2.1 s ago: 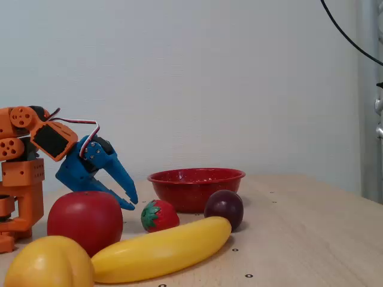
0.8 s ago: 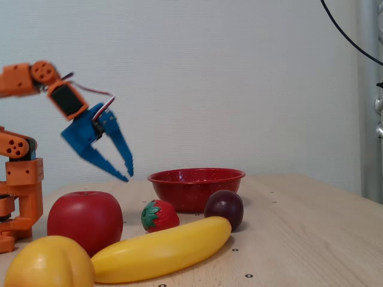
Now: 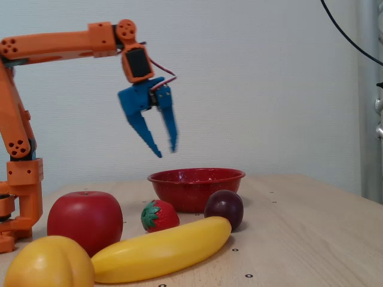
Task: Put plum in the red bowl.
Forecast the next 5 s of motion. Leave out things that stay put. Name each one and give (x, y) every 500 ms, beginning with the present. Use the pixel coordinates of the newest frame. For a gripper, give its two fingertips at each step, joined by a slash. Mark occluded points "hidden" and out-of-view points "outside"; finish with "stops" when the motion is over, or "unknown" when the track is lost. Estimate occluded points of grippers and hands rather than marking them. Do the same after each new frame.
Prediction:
dark purple plum: (224, 210) (224, 210) (224, 210) (224, 210) (226, 210) (228, 210) (228, 210) (228, 210) (228, 210) (227, 210) (226, 197)
blue robot gripper: (161, 157)/(174, 151) (173, 180)/(221, 159) (188, 203)/(252, 174) (201, 221)/(266, 189) (206, 226)/(272, 196) (206, 226)/(273, 198) (203, 226)/(269, 202) (203, 226)/(265, 206) (204, 226)/(261, 210) (205, 226)/(257, 214) (207, 213)/(255, 201)

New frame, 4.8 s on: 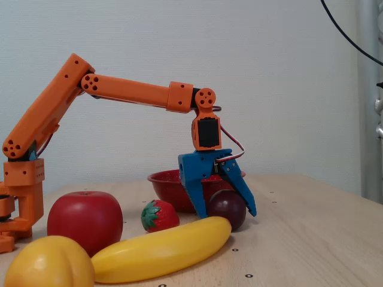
dark purple plum: (226, 210) (227, 177) (227, 144) (224, 113) (204, 108) (203, 140) (204, 167) (198, 180) (202, 187) (206, 189) (209, 189)
blue robot gripper: (205, 225)/(255, 216) (209, 195)/(256, 179) (213, 165)/(257, 143) (215, 137)/(253, 106) (200, 131)/(226, 99) (199, 159)/(221, 133) (195, 182)/(222, 165) (186, 192)/(216, 179) (189, 187)/(220, 169) (183, 180)/(209, 162) (170, 173)/(185, 161)

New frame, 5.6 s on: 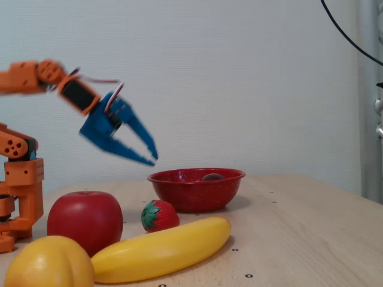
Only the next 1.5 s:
blue robot gripper: (154, 165)/(157, 159) (147, 179)/(150, 173) (141, 194)/(144, 188) (134, 208)/(137, 202)

